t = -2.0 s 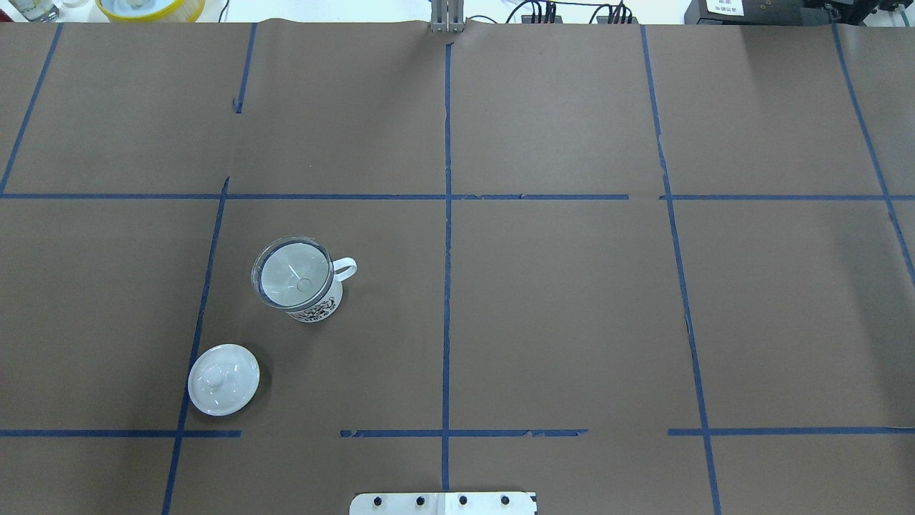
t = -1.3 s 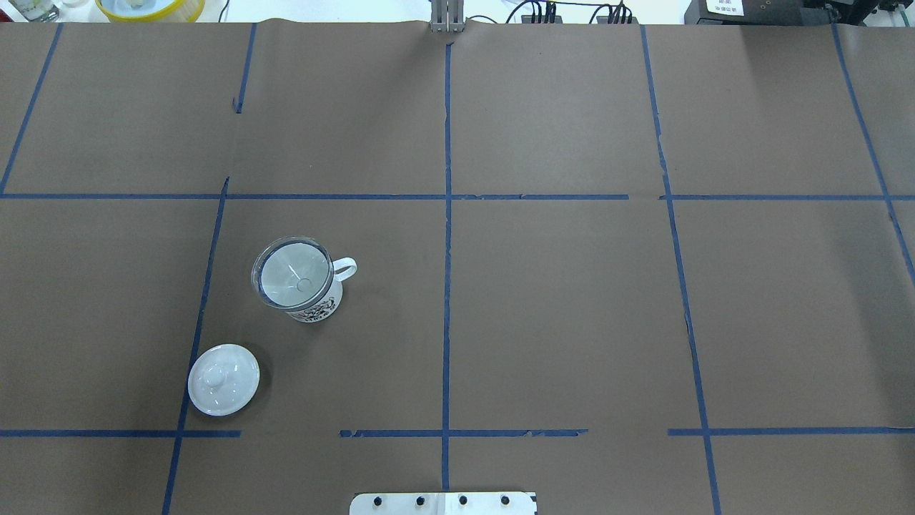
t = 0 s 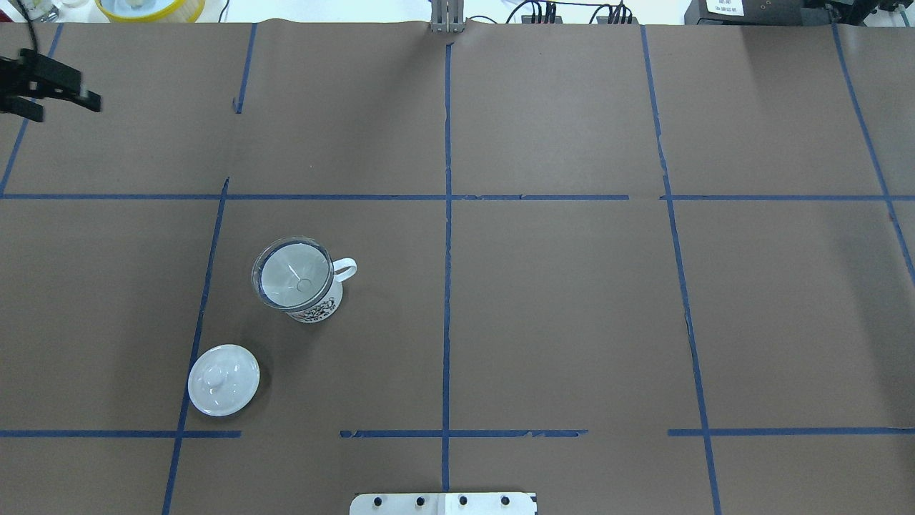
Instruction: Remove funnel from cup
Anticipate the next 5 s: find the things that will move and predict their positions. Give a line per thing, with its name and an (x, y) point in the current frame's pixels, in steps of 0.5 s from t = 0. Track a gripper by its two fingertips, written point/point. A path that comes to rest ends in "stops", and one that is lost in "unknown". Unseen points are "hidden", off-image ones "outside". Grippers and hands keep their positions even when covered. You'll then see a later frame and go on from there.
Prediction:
clear glass funnel: (293, 273) (293, 273) (293, 273) (293, 273) (293, 273) (284, 269) (257, 236) (239, 148) (268, 82) (268, 90) (273, 113)
robot's left gripper: (38, 113)/(92, 105) (212, 156)/(272, 142) (286, 233)/(345, 222) (298, 262)/(354, 254) (313, 268)/(339, 264) (329, 270)/(331, 270) (292, 222)/(294, 221) (273, 107)/(276, 106) (278, 41)/(279, 38) (273, 64)/(273, 62) (278, 87)/(279, 84)

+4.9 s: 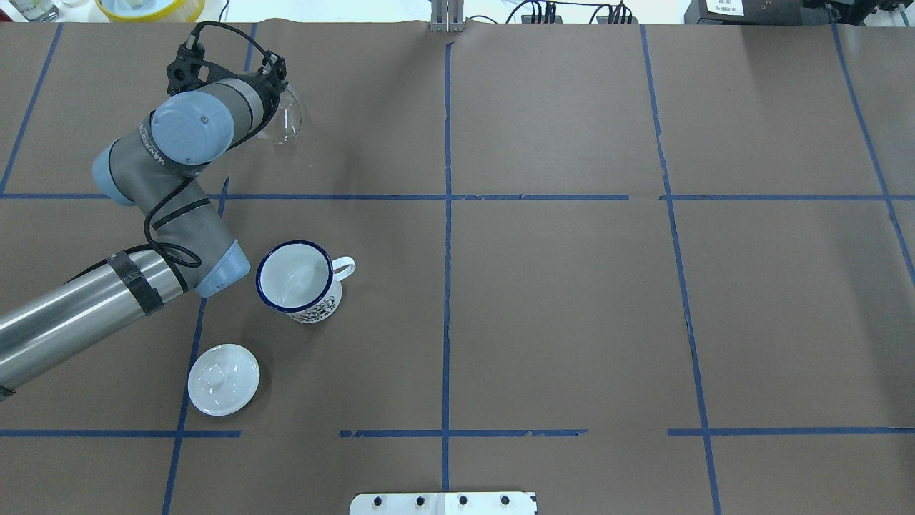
robot's left gripper: (278, 85)/(279, 83) (273, 100)/(285, 75) (258, 107)/(291, 69) (206, 141)/(262, 118) (150, 254)/(214, 244) (164, 357)/(226, 351) (177, 381)/(237, 374) (190, 380)/(243, 374) (193, 378)/(242, 372) (202, 374)/(233, 370) (205, 371)/(227, 368)

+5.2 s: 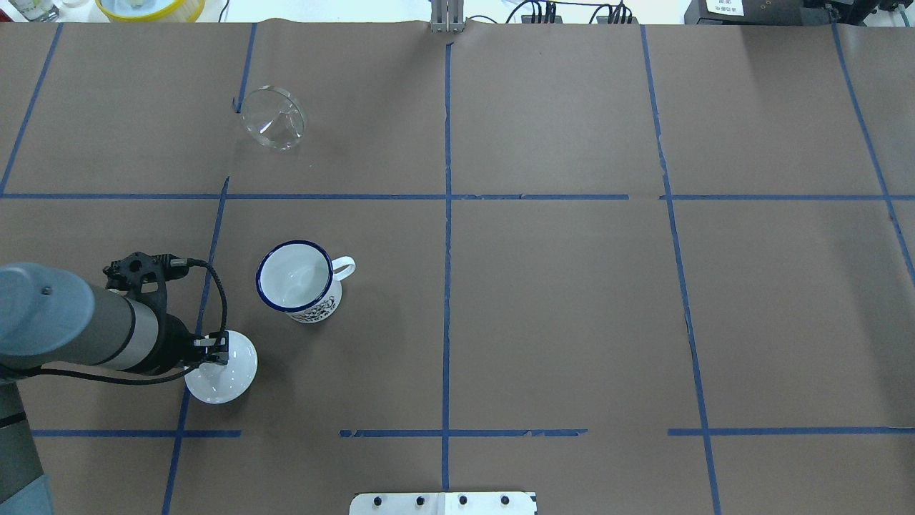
white round lid: (220, 366) (184, 338) (219, 314) (263, 291) (291, 275) stops
robot's left gripper: (200, 362)/(222, 359) (158, 334)/(182, 330) (206, 291)/(231, 285) (264, 272)/(288, 267) (273, 268)/(296, 263) (270, 265)/(293, 261) (271, 266)/(293, 261) (272, 266)/(295, 261) (276, 264)/(298, 260) (272, 264)/(303, 258) (233, 231)/(295, 221)

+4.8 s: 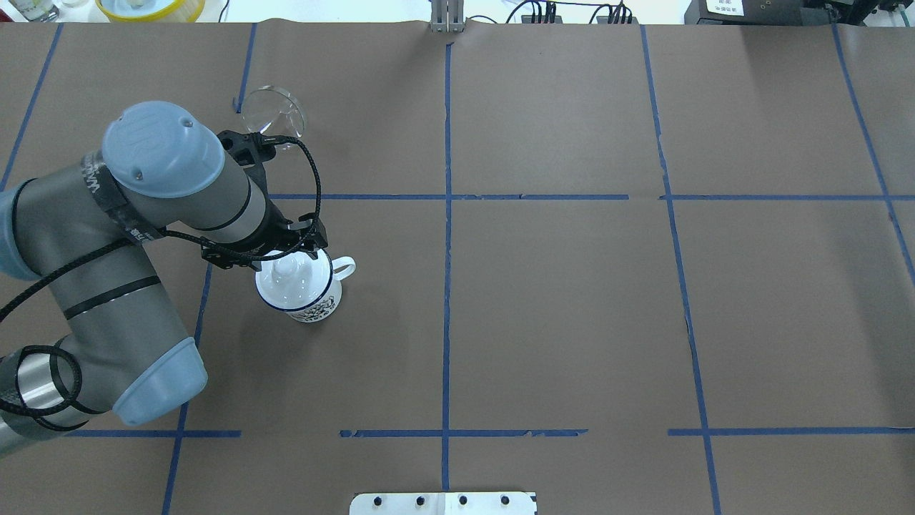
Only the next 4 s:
robot's left gripper: (259, 261)/(310, 251) (159, 180)/(224, 178) outside outside outside outside stops

